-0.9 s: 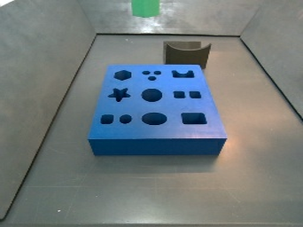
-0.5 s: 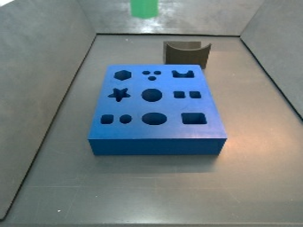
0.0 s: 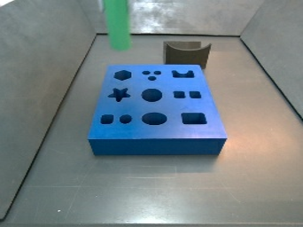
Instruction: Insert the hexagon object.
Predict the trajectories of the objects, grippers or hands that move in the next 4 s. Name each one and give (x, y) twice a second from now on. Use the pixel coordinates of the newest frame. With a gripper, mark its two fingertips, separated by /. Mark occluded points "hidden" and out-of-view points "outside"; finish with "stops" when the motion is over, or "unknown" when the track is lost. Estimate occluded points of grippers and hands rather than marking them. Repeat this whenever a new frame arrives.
green hexagonal peg: (118, 21) (117, 42) (118, 51) (120, 53) (121, 53) (118, 54) (118, 55) (123, 55) (115, 66)
gripper: (127, 10)/(105, 10) (126, 35)/(108, 35) (126, 47)/(108, 47) (127, 48)/(109, 48) (129, 47)/(112, 47) (125, 49)/(108, 49) (127, 49)/(110, 49) (130, 49)/(113, 49) (123, 61)/(106, 61)

